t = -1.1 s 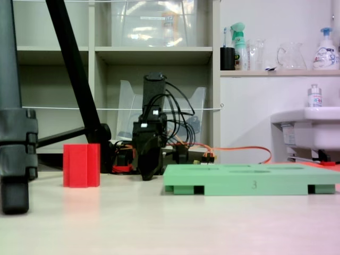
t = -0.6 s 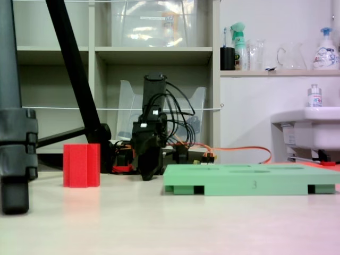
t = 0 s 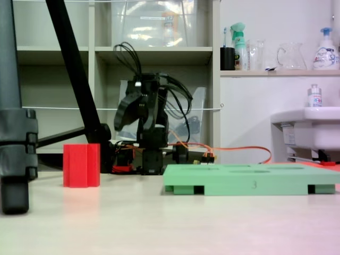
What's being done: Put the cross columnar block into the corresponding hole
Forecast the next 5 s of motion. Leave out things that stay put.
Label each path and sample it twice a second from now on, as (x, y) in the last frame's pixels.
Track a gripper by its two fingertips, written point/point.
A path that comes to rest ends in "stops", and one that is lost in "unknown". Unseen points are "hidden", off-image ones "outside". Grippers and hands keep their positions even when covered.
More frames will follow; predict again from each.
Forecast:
red cross-shaped block: (82, 165) (82, 165) (82, 165) (82, 165) (82, 165) (83, 165) (86, 163) (94, 156) (122, 132) (163, 124) (199, 137)
black robot gripper: (117, 130)/(146, 129) (91, 100)/(117, 106) (68, 118)/(106, 133) (64, 131)/(105, 146) (62, 140)/(103, 156) (59, 150)/(101, 166) (66, 149)/(106, 161) (77, 144)/(115, 152) (106, 120)/(144, 128) (145, 113)/(185, 118) (180, 127)/(220, 129)

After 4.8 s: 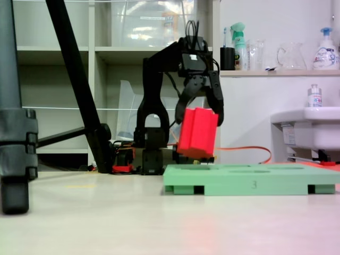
red cross-shaped block: (198, 133) (200, 142) (200, 144) (202, 145) (203, 146) (202, 149) (201, 154) (201, 161) (201, 165) stops
black robot gripper: (178, 123)/(219, 125) (181, 133)/(222, 133) (181, 135)/(222, 135) (182, 137)/(223, 136) (184, 139)/(225, 138) (183, 142)/(224, 141) (182, 146)/(223, 146) (178, 157)/(222, 157) (172, 150)/(218, 150) (162, 126)/(186, 127) (148, 159)/(150, 161)

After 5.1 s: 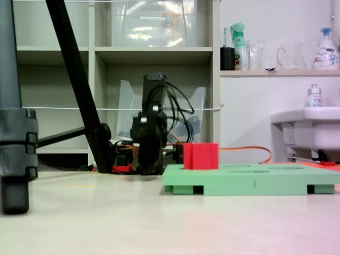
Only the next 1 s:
black robot gripper: (146, 171)/(148, 173) (148, 178)/(149, 180) (149, 178)/(150, 180)

